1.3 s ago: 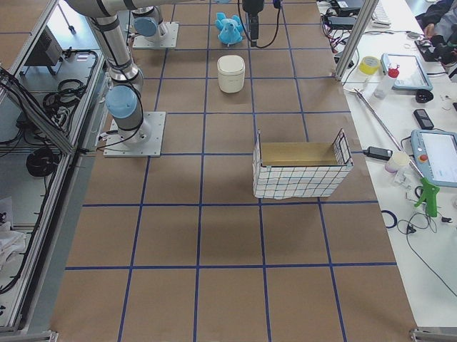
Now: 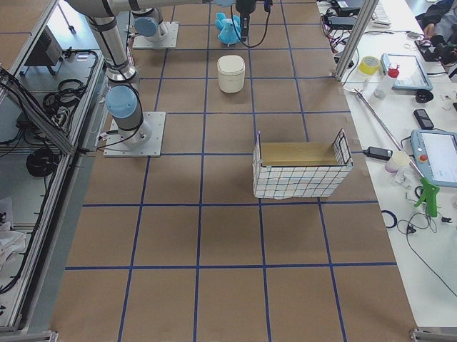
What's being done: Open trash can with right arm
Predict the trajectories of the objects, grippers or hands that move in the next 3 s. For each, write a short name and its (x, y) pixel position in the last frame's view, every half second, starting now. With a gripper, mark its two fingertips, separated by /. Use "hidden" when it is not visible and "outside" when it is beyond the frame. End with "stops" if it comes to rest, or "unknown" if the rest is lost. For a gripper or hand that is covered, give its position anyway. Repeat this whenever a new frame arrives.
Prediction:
cream trash can lid: (231, 63) (231, 63) (231, 62) (231, 58) (231, 54) stops
black robot gripper: (244, 41)/(244, 39) (234, 53)/(234, 52) (228, 60)/(228, 59) (234, 55)/(234, 53) (240, 49)/(240, 47) (246, 46)/(246, 44) (251, 46)/(251, 44)

